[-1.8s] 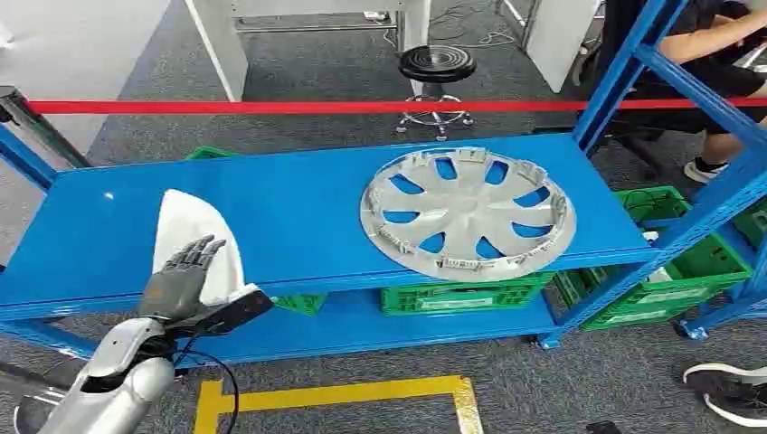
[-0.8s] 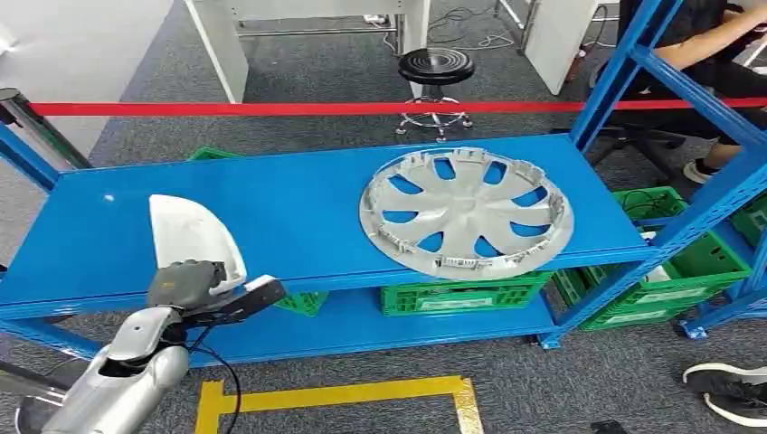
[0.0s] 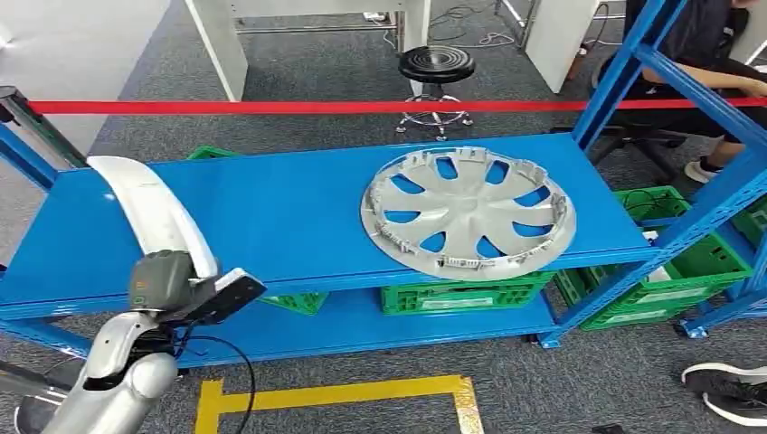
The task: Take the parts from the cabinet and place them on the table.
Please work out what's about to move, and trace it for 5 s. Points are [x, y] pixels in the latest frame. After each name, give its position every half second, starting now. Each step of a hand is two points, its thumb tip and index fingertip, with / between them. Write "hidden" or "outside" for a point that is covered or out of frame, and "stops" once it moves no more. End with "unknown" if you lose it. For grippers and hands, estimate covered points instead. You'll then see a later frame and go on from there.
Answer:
white curved plastic part: [162, 224] [91, 248] [59, 283] [31, 316] [18, 336] [10, 345] [4, 354] [1, 367] [2, 357] [4, 341] [5, 340]
left robot hand: [195, 276]/[186, 253] [129, 297]/[158, 266] [91, 329]/[125, 293] [55, 356]/[93, 317] [31, 370]/[66, 336] [12, 373]/[31, 339] [0, 378]/[7, 345] [0, 391]/[1, 357] [0, 385]/[1, 351] [0, 369]/[4, 337] [0, 368]/[4, 335]
right robot hand: outside outside outside outside outside outside outside outside [548, 398]/[585, 386] [530, 389]/[563, 374] [522, 395]/[548, 379]

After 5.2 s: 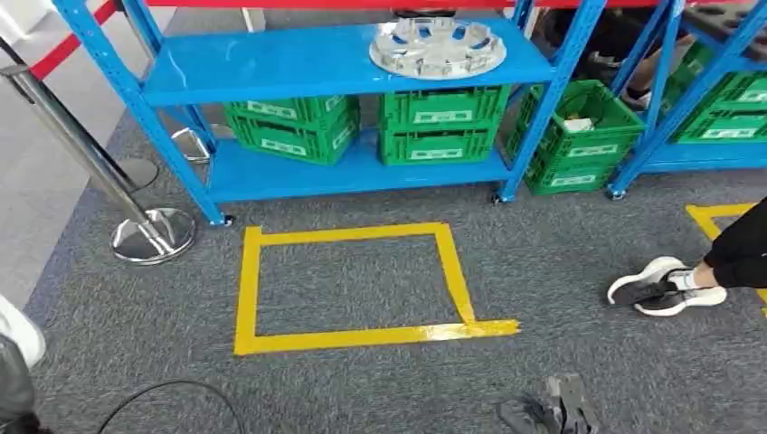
white curved plastic part: [5, 342] [5, 344] [3, 354] [0, 363] [0, 368] hidden hidden hidden hidden hidden hidden
left robot hand: [0, 369]/[4, 337] [0, 373]/[2, 342] [0, 387]/[1, 356] [0, 408]/[0, 381] outside outside outside outside outside outside outside
right robot hand: [525, 403]/[548, 388] [527, 421]/[548, 403] outside outside outside outside outside outside outside outside outside

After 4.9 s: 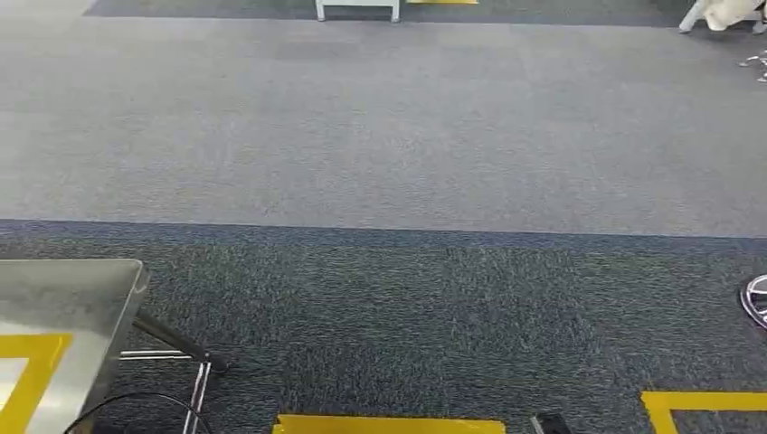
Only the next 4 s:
left robot hand: outside outside outside outside outside [6, 348]/[0, 320] [19, 334]/[10, 308] [41, 313]/[27, 288] [63, 291]/[45, 268]

